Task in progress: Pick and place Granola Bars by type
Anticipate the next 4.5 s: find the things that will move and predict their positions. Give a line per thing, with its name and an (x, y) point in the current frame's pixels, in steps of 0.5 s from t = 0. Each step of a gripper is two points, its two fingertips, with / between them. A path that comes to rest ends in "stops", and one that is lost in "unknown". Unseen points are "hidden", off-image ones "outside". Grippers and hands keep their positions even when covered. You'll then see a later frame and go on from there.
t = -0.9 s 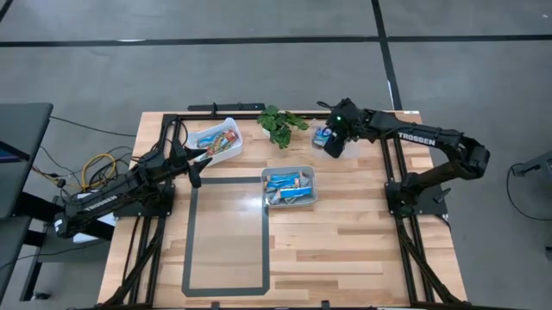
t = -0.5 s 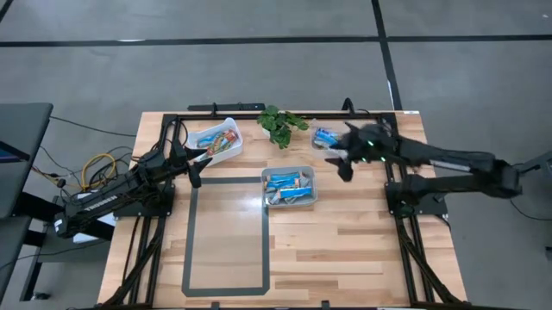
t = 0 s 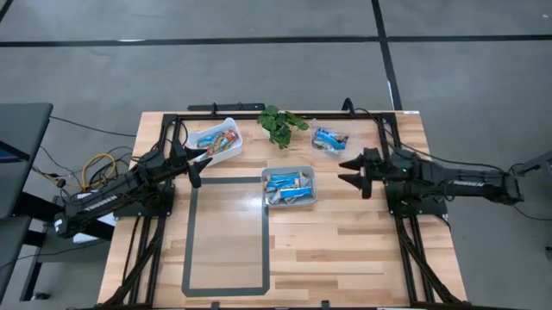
robot's left gripper: (208, 151)/(212, 158) (208, 151)/(213, 158) (208, 151)/(212, 158) (208, 151)/(212, 158) (208, 151)/(212, 158) (201, 138)/(207, 146) (211, 154)/(214, 163) stops

